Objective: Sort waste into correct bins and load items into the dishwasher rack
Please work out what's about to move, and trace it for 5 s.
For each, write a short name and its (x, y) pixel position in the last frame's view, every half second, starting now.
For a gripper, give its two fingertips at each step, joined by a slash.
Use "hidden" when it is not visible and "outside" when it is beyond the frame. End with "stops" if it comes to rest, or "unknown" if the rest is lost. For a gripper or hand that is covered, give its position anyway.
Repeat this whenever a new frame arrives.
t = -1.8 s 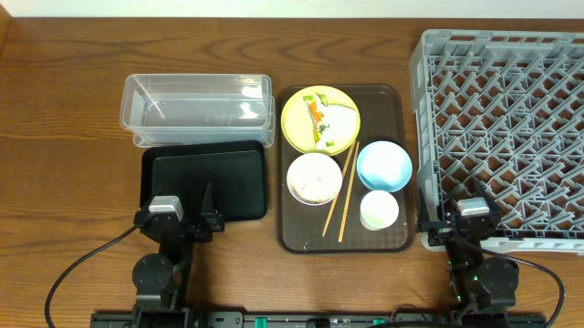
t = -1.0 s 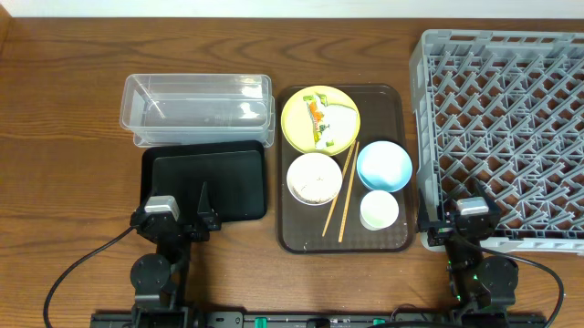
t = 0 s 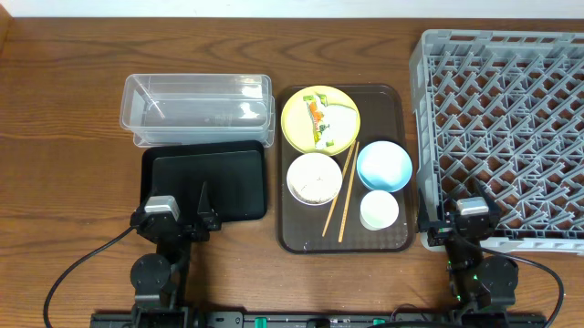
robot's left gripper: (159, 187)/(207, 185) (159, 187)/(207, 185) (159, 187)/(207, 185) (159, 187)/(207, 185) (159, 187)/(207, 185) (163, 189)/(209, 186) (171, 176)/(216, 170) (186, 169)/(230, 164) (217, 107)/(263, 117) (283, 72)/(324, 93) (316, 107)/(347, 127)
robot's right gripper: (421, 190)/(472, 183) (421, 190)/(472, 183) (421, 190)/(472, 183) (421, 190)/(472, 183) (421, 190)/(472, 183) (425, 190)/(475, 187) (434, 181)/(487, 179) (428, 168)/(479, 164) stops

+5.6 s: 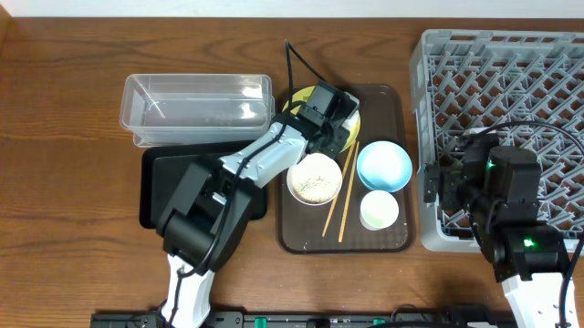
crumpled white napkin: (338, 121) hidden (237, 112) hidden (236, 108) stops
green and orange snack wrapper: hidden (318, 121) (318, 121) (318, 121) (318, 123) (321, 124) (267, 98) (218, 109) (207, 116) stops
robot's left gripper: (338, 133)/(338, 134) (280, 86)/(281, 86) (225, 84)/(245, 86) (280, 96)/(308, 101) (304, 124)/(329, 128) (316, 126)/(317, 127) (266, 78)/(267, 78) (196, 93)/(207, 86) (196, 97)/(227, 83) (295, 143)/(325, 146) (329, 168)/(350, 173)

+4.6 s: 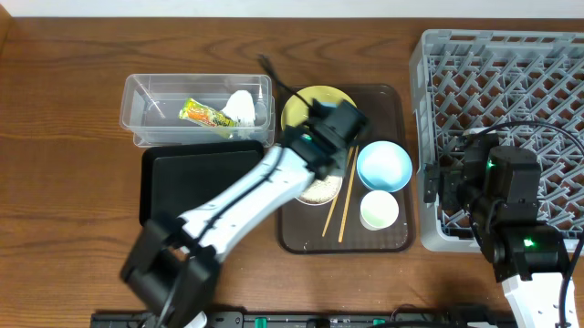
white bowl: (314, 179) (314, 179) (314, 179) (309, 175) (285, 164) (243, 178) (231, 187) (223, 185) (218, 176) (216, 168) (234, 169)
leftover rice: (315, 184) hidden hidden hidden hidden hidden (210, 203) stops
robot's left gripper: (308, 152)/(337, 156) (331, 170)/(349, 175) (336, 181)/(350, 184) (341, 184)/(342, 184) (315, 162)/(316, 162) (262, 168)/(263, 168) (232, 172)/(232, 171) (211, 160)/(211, 159) (209, 154)/(209, 153) (206, 146)/(205, 145) (225, 147)/(224, 147)

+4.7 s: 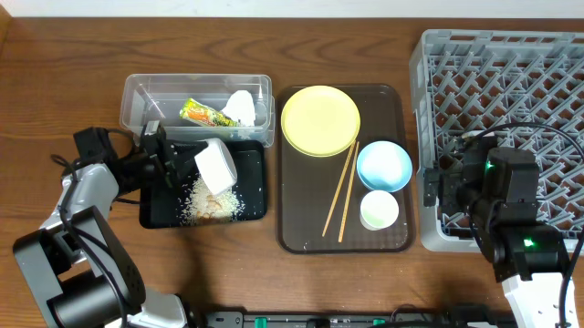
white bowl: (215, 166) (246, 171) (276, 176) (307, 180) (313, 182) stops
white cup: (379, 210) (379, 210) (379, 210) (379, 210) (379, 210) (379, 210) (364, 189) (358, 172) (355, 157) (353, 151) (353, 151)
robot's left gripper: (206, 144)/(206, 144) (260, 158)/(260, 157) (324, 180)/(325, 180) (325, 180)/(340, 185) (341, 167)/(359, 174) (361, 201)/(373, 208) (357, 196)/(357, 196) (315, 124)/(316, 124) (341, 149)/(341, 149) (342, 156)/(343, 155) (343, 157)/(343, 156)
robot's right gripper: (425, 171)/(476, 168) (425, 171)/(476, 167) (425, 171)/(476, 167) (425, 171)/(476, 167) (425, 171)/(476, 168) (425, 172)/(475, 168) (426, 170)/(476, 166) (388, 162)/(427, 150) (356, 168)/(368, 139) (358, 170)/(362, 146) (358, 170)/(361, 146)

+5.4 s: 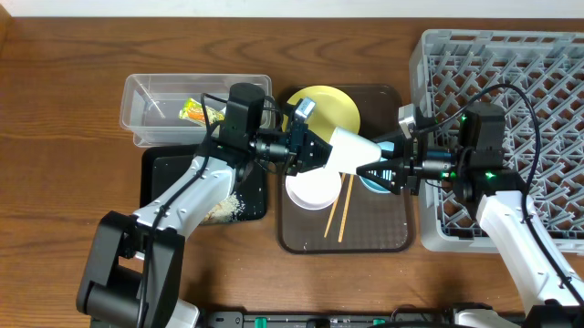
white cup: (353, 151) (358, 148) (400, 153) (450, 170) (500, 190) (522, 197) (524, 194) (526, 192) (529, 183) (535, 183) (531, 193)
robot's left gripper: (343, 158)/(343, 157) (318, 168)/(331, 162) (259, 149)/(282, 150) (233, 145)/(259, 144) (232, 146)/(258, 145) (232, 146)/(258, 145) (232, 148)/(257, 147) stops
robot's right gripper: (358, 168)/(361, 148) (360, 157)/(370, 143) (399, 161)/(419, 154) (461, 176)/(490, 179) (511, 195)/(538, 208) (521, 197)/(548, 212) (528, 178)/(554, 194) (528, 183)/(552, 200) (528, 180)/(550, 197) (542, 175)/(566, 193) (532, 185)/(554, 202)

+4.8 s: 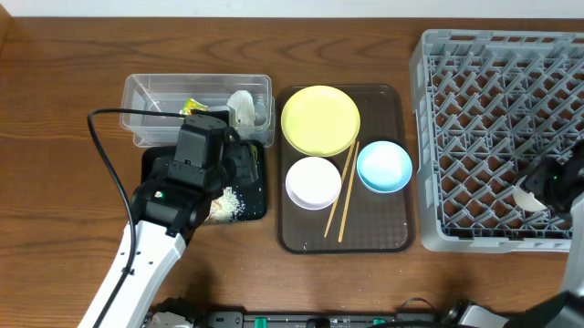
white cup: (531, 193) (530, 193) (528, 193) hidden (544, 185) (544, 185) (544, 185) hidden hidden hidden hidden
light blue bowl: (384, 167) (384, 167) (384, 167) (384, 167) (384, 167) (383, 166) (378, 158) (429, 109) (459, 80) hidden hidden
robot's left gripper: (230, 151)/(256, 150) (225, 153)/(256, 151) (216, 157)/(248, 154) (177, 176)/(210, 165) (171, 179)/(204, 167) stops
robot's right gripper: (532, 183)/(555, 200) (526, 182)/(555, 204) (520, 183)/(554, 209) (465, 135)/(502, 144) (380, 132)/(409, 125) (387, 149)/(407, 145) (399, 160)/(399, 160) (424, 128)/(424, 128) (527, 56)/(527, 56) (517, 38)/(517, 38) (487, 59)/(487, 59)

